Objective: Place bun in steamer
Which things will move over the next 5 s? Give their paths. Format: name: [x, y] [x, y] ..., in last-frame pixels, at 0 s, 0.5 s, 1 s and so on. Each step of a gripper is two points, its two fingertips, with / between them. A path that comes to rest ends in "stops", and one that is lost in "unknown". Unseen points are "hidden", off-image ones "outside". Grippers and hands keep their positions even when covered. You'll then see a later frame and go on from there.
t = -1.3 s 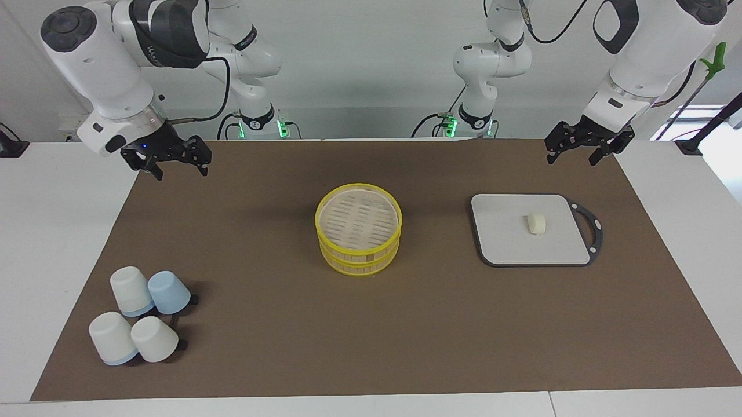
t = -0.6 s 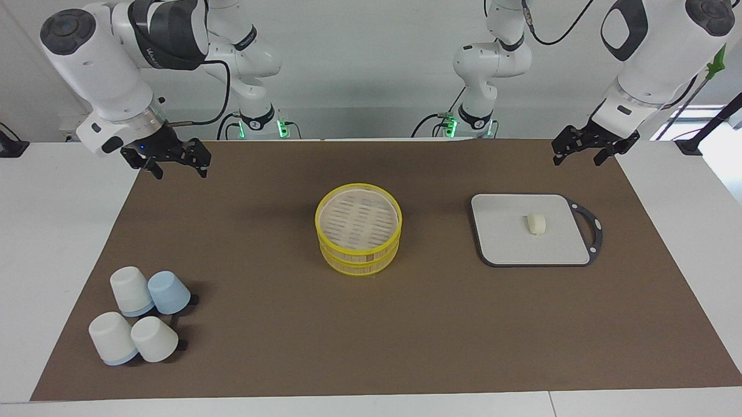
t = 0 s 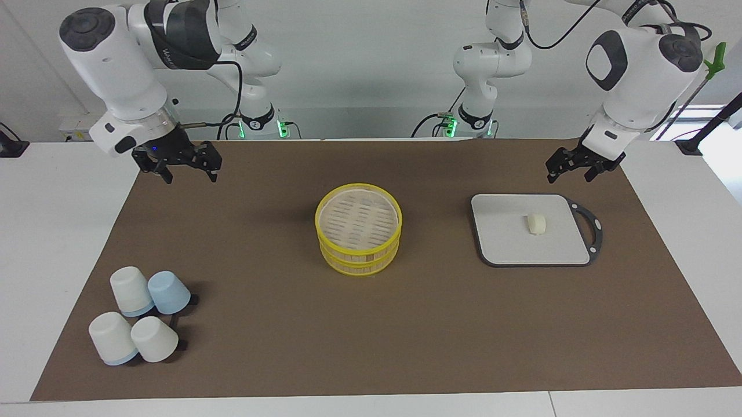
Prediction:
yellow-rimmed steamer lid: [358, 221] [358, 221] [358, 221] [358, 221] [358, 221] [358, 221] [358, 221] [351, 212] [316, 218] [242, 247] [202, 263]
small white bun: [536, 224] [536, 224] [536, 224] [536, 224] [540, 224] [544, 225] [543, 221] [537, 218] [521, 215] [483, 213] [417, 209]
robot's left gripper: [553, 180]/[587, 179] [534, 208]/[564, 206] [523, 223]/[552, 220] [521, 224]/[546, 222] [527, 225]/[542, 223] [533, 225]/[543, 224] [535, 220]/[545, 219] [526, 216]/[536, 214] [518, 215]/[529, 212] [478, 213]/[489, 209] [406, 207]/[417, 203]
robot's right gripper: [172, 181]/[213, 180] [250, 195]/[288, 195] [322, 204]/[358, 204] [365, 212]/[399, 213] [381, 213]/[413, 214] [385, 217]/[413, 219] [387, 219]/[405, 220] [394, 216]/[398, 216] [375, 209]/[379, 209] [293, 240]/[297, 240] [247, 251]/[251, 251]

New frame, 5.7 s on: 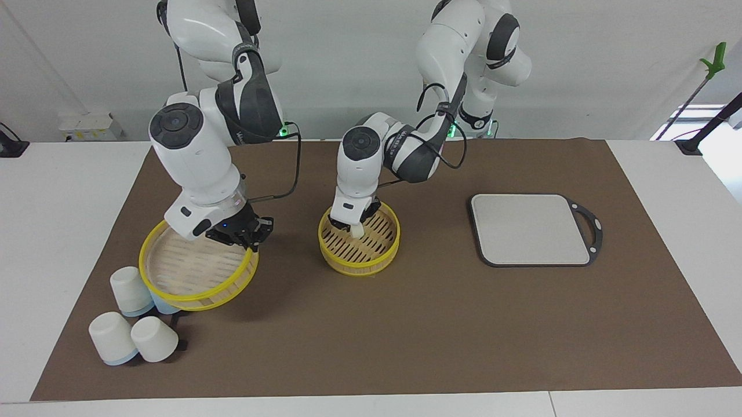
yellow-rimmed steamer lid: [198, 263] [197, 263] [197, 262] [210, 258] [259, 245] [336, 224] [357, 225] stops
robot's left gripper: [347, 230]/[358, 225] [355, 235]/[365, 230] [346, 238]/[373, 226] [392, 225]/[419, 208] [506, 199]/[534, 184] [539, 174]/[573, 167] [548, 157]/[582, 153] [542, 161]/[576, 158] [542, 166]/[576, 163] [547, 172]/[582, 170] [549, 173]/[585, 170]
robot's right gripper: [250, 250]/[254, 249] [248, 250]/[252, 250] [248, 249]/[252, 249] [260, 247]/[263, 246] [308, 235]/[312, 235] [383, 225]/[387, 225] [402, 228]/[405, 228] stops

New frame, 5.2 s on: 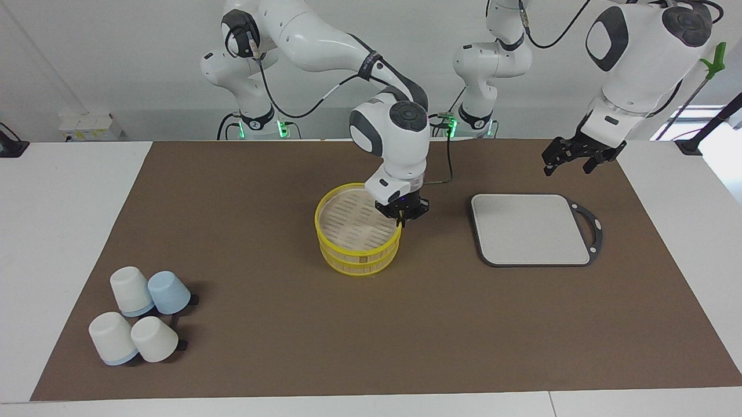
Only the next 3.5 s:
robot's right gripper: [399, 226]/[402, 226] [398, 225]/[401, 225] [387, 218]/[416, 219] [292, 225]/[332, 222] [206, 213]/[249, 208] [163, 196]/[204, 194] [160, 195]/[202, 194] [158, 191]/[200, 189]

